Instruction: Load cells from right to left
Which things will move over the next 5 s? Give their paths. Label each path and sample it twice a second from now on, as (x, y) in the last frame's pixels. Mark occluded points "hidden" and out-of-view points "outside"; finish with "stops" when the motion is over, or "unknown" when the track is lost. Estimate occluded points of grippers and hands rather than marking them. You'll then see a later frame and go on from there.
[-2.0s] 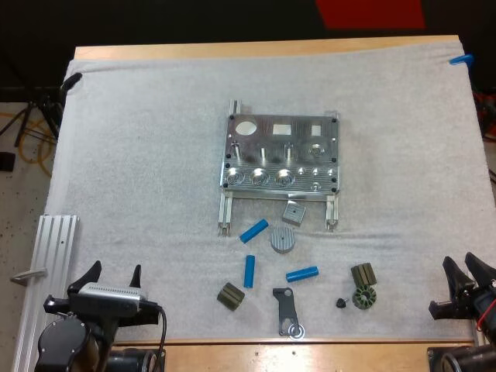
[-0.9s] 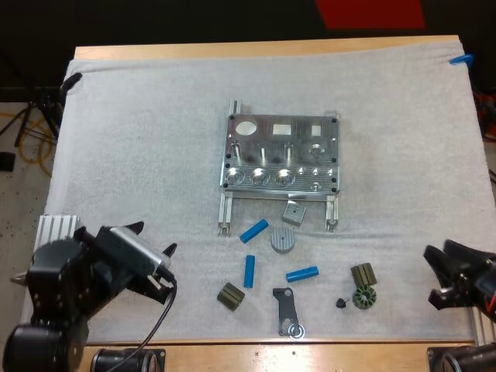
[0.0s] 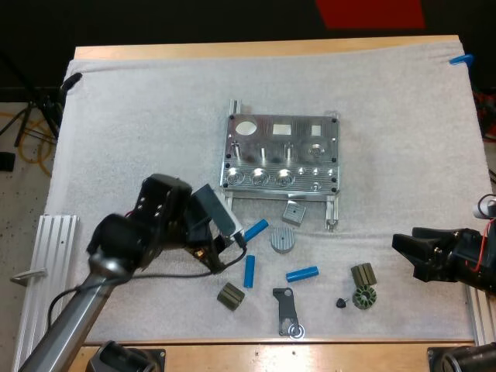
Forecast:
blue cylindrical battery cell: (254, 230) (254, 230) (254, 230) (254, 230) (253, 229) (253, 226) (256, 243) (282, 266) (292, 278) (295, 279) (296, 277)
robot's left gripper: (225, 220) (236, 215) (254, 222) (255, 229) (257, 225) (257, 222) (261, 230) (275, 254) (290, 279) (293, 276) (294, 275)
robot's right gripper: (412, 236) (412, 236) (412, 236) (412, 236) (412, 236) (415, 234) (394, 238) (367, 250) (330, 273) (321, 273) (316, 266)

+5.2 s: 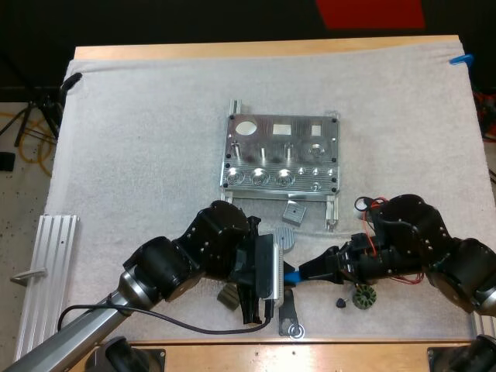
blue cylindrical battery cell: (296, 277) (298, 275) (300, 274) (306, 272) (322, 262) (345, 248) (357, 229) hidden hidden hidden hidden
robot's left gripper: (295, 274) (298, 272) (298, 272) (297, 273) (269, 252) (257, 239) (236, 225) (232, 222) (222, 229) stops
robot's right gripper: (316, 266) (315, 264) (315, 264) (317, 263) (333, 259) (356, 242) (365, 222) (355, 198) (332, 175) (339, 162) (334, 164)

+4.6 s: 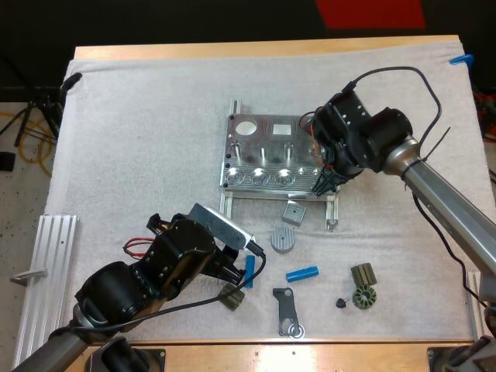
robot's left gripper: (222, 229) (222, 229) (222, 229) (222, 229) (222, 229) (222, 229) (222, 229) (222, 229) (222, 229) (223, 232) (221, 250)
robot's right gripper: (338, 161) (333, 163) (335, 161) (335, 164) (334, 158) (335, 157) (338, 152) (340, 134) (345, 139) (370, 150) (370, 168)

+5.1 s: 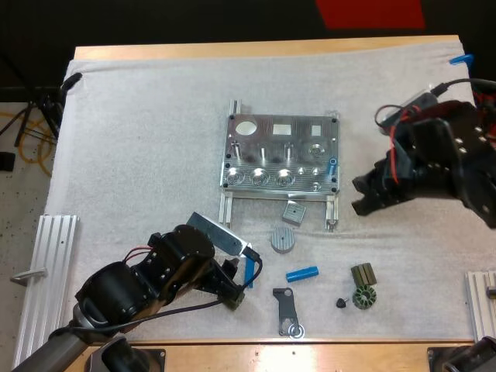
robot's left gripper: (222, 252) (224, 253) (226, 260) (247, 257) (262, 269) (262, 278) (264, 276) (262, 282) (261, 276) (254, 265) (252, 266)
robot's right gripper: (371, 174) (382, 251) (384, 274) (382, 268) (382, 268) (382, 268) (381, 269) (378, 274) (381, 271) (378, 265) (359, 267)

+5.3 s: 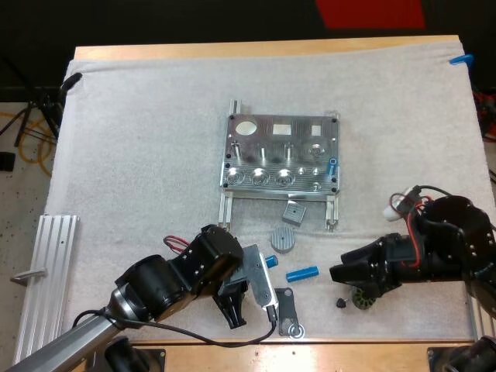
blue cylindrical battery cell: (262, 266) (265, 272) (266, 274) (267, 275) hidden hidden hidden hidden hidden (267, 270) (282, 258)
robot's left gripper: (252, 269) (257, 275) (257, 276) (258, 277) (259, 276) (259, 276) (259, 277) (262, 280) (242, 272) (223, 265) (194, 251)
robot's right gripper: (345, 262) (316, 258) (303, 253) (299, 248) (280, 267) (280, 265) (280, 265) (280, 265) (280, 265) (281, 260) (292, 253)

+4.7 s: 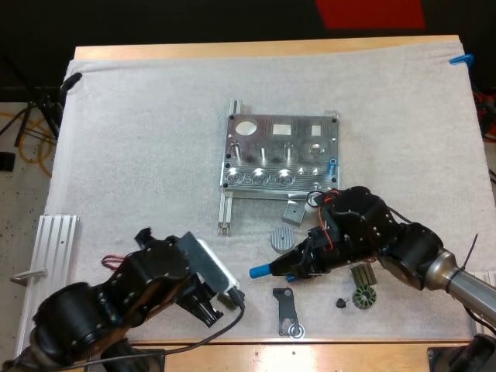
blue cylindrical battery cell: (267, 270) (293, 250) (318, 219) hidden hidden hidden hidden hidden hidden hidden hidden
robot's left gripper: (209, 259) (191, 248) (191, 248) (191, 248) (191, 248) (191, 248) (190, 245) (182, 234) (186, 236) stops
robot's right gripper: (281, 260) (304, 242) (324, 215) (312, 191) (321, 167) (317, 159) stops

